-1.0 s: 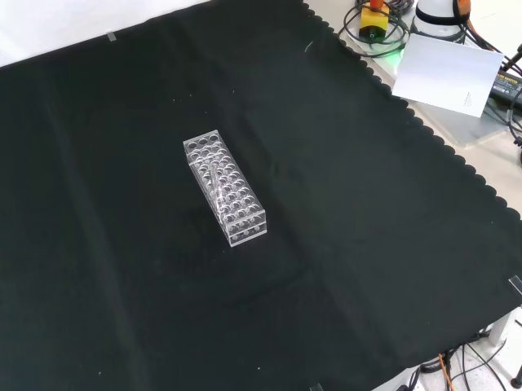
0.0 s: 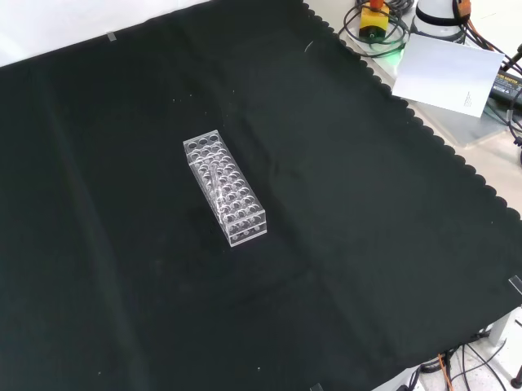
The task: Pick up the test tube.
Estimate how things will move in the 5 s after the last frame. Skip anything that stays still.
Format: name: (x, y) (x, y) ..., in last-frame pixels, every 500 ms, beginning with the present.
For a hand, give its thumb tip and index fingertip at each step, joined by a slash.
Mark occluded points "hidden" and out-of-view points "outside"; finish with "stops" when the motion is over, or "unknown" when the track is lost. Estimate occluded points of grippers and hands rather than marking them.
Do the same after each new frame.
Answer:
white robot hand: outside outside (280, 25)/(212, 19) (266, 56)/(199, 56) (250, 91)/(188, 98) (238, 120)/(183, 132) (232, 141)/(183, 156) (231, 154)/(186, 171) (232, 164)/(192, 181) (237, 169)/(202, 184) (237, 173)/(212, 184)

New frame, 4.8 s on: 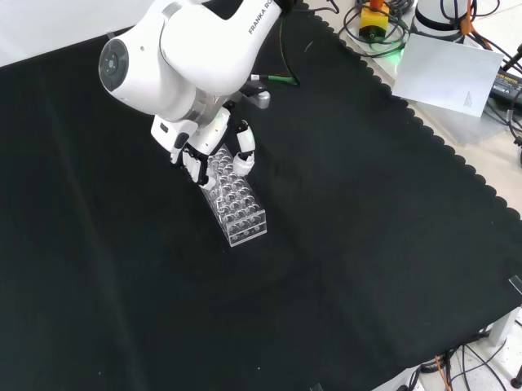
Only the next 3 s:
clear test tube: (219, 192) (223, 191) (223, 190) (220, 186) (216, 178) (212, 167) (208, 154)
white robot hand: (240, 172)/(210, 185) (232, 174)/(214, 182) (230, 173)/(217, 180) (226, 169)/(214, 177) (222, 162)/(209, 170) (218, 153)/(205, 161) (214, 139)/(201, 147)

